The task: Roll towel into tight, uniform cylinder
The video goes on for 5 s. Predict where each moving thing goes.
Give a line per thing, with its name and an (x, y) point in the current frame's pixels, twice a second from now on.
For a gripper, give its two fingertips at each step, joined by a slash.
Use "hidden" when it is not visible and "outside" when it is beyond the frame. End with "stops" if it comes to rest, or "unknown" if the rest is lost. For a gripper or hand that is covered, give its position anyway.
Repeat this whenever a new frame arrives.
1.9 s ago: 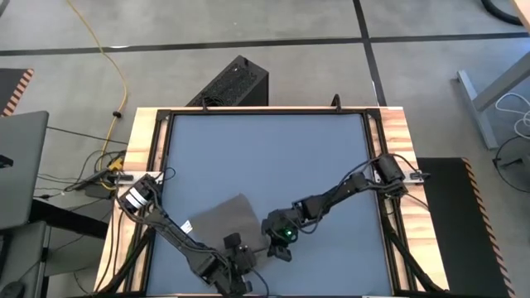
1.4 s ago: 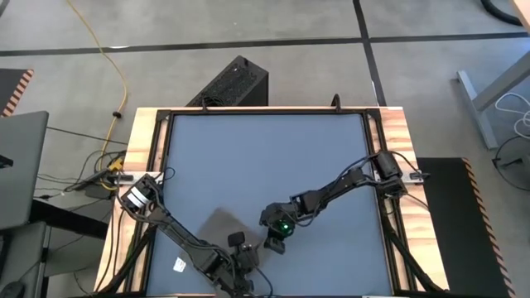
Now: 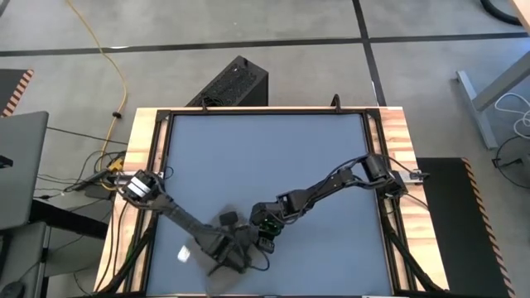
gray towel with white tag: (226, 250) (227, 243) (228, 235) (229, 231) (229, 231) (229, 231) (229, 231) (227, 232) (224, 234) (227, 244) (222, 253)
robot's left gripper: (241, 233)/(241, 233) (246, 213)/(246, 213) (254, 231)/(254, 231) (255, 245)/(257, 251) (249, 250)/(253, 260) (250, 250)/(253, 260) (250, 251)/(253, 261) (252, 258)/(255, 268) (246, 245)/(250, 255) (243, 257)/(247, 267) (240, 268)/(243, 277)
robot's right gripper: (263, 240)/(263, 239) (269, 226)/(269, 225) (268, 225)/(269, 224) (268, 226)/(269, 226) (268, 230)/(269, 227) (269, 237)/(268, 228) (273, 247)/(269, 238) (268, 242)/(263, 235) (265, 243)/(265, 242) (267, 258)/(267, 258) (260, 253)/(260, 252)

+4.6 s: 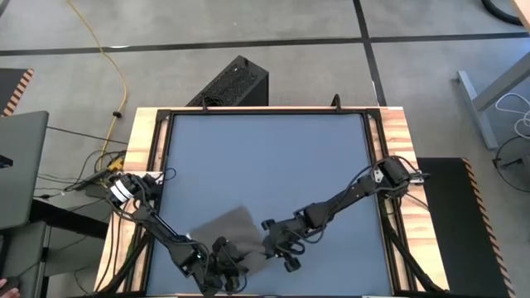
gray towel with white tag: (228, 247) (221, 255) (220, 255) (220, 251) (219, 245) (219, 243) (219, 242) (218, 240) stops
robot's left gripper: (242, 261)/(245, 270) (239, 269)/(242, 278) (226, 254)/(229, 265) (233, 229)/(237, 238) (238, 221)/(241, 231) (248, 233)/(249, 241) (229, 274)/(230, 284) (204, 278)/(207, 287) (204, 267)/(207, 276) (204, 263)/(206, 272) (202, 254)/(205, 264)
robot's right gripper: (265, 259)/(265, 258) (258, 254)/(258, 253) (258, 254)/(258, 253) (257, 256)/(257, 256) (255, 246)/(255, 246) stops

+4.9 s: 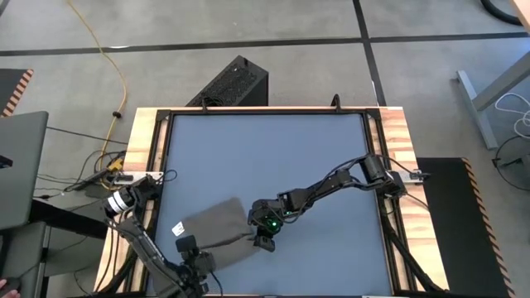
gray towel with white tag: (219, 236) (219, 236) (219, 236) (219, 236) (218, 236) (218, 240) (220, 242) (221, 242) (218, 243) (218, 248) (217, 249)
robot's left gripper: (200, 253)/(203, 262) (204, 258)/(206, 266) (205, 258)/(205, 259) (205, 259)/(205, 260) (205, 260)/(205, 261) (205, 272)/(205, 272) (206, 288)/(206, 288) (203, 283)/(203, 283) (202, 282)/(202, 282) (205, 289)/(205, 289) (204, 292)/(204, 292)
robot's right gripper: (255, 243)/(255, 242) (256, 244)/(256, 243) (258, 241)/(257, 237) (234, 205)/(232, 194) (228, 208)/(227, 200) (231, 197)/(231, 196) (232, 197)/(232, 195) (241, 208)/(239, 199) (258, 240)/(253, 229) (262, 271)/(255, 261) (256, 275)/(250, 266)

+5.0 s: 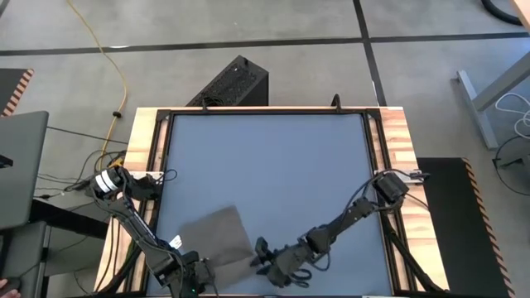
gray towel with white tag: (217, 249) (216, 251) (214, 249) (212, 245) (213, 236) (214, 234) (214, 232) (212, 243) (212, 255) (212, 259) (211, 260)
robot's left gripper: (204, 292)/(204, 292) (205, 292)/(205, 293) (200, 291)/(201, 296) (203, 276)/(204, 282) (220, 257)/(221, 264) (223, 250)/(225, 265) (220, 248)/(223, 258) (218, 264)/(218, 265) (216, 282)/(216, 282) (223, 272)/(223, 273) (216, 270)/(216, 270)
robot's right gripper: (256, 275)/(250, 266) (251, 271)/(245, 262) (246, 260)/(246, 259) (245, 250)/(245, 249) (245, 243)/(245, 242) (244, 241)/(245, 240) (243, 241)/(244, 240) (243, 239)/(243, 235) (253, 271)/(249, 263) (254, 277)/(248, 262) (250, 267)/(245, 252)

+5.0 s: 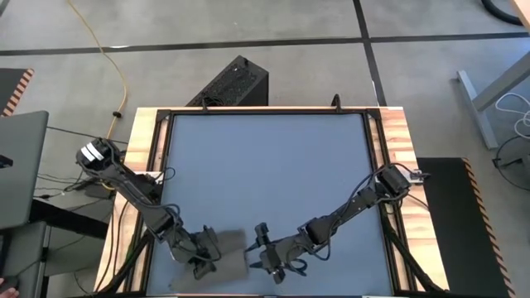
robot's left gripper: (216, 270)/(216, 270) (214, 275)/(215, 275) (211, 276)/(211, 277) (215, 284)/(215, 284) (214, 281)/(215, 281) (218, 274)/(218, 276) (220, 271)/(222, 274) (222, 270)/(224, 274) (218, 273)/(220, 278) stops
robot's right gripper: (250, 267)/(245, 252) (238, 245)/(237, 234) (234, 236)/(234, 235) (234, 231)/(234, 230) (236, 229)/(236, 228) (244, 266)/(242, 261) (236, 279)/(235, 276) (236, 265)/(236, 262) (239, 255)/(239, 253) (240, 251)/(240, 251) (232, 264)/(231, 264)

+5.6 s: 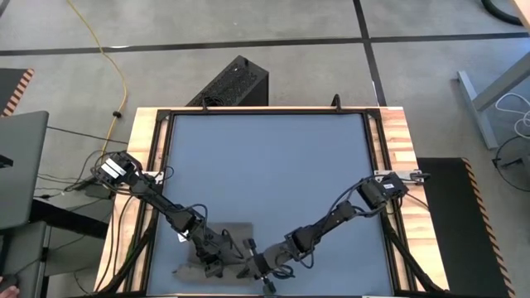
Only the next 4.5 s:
gray towel with white tag: (219, 254) (223, 248) (224, 246) (225, 242) stops
robot's left gripper: (219, 269)/(221, 274) (229, 262)/(231, 267) (230, 260)/(232, 265) (222, 254)/(224, 259) (212, 247)/(213, 253) (203, 247)/(205, 252) (198, 234)/(201, 240) (206, 212)/(208, 218) (233, 248)/(232, 257) (229, 241)/(229, 249)
robot's right gripper: (237, 279)/(237, 278) (239, 264)/(239, 264) (243, 256)/(243, 255) stops

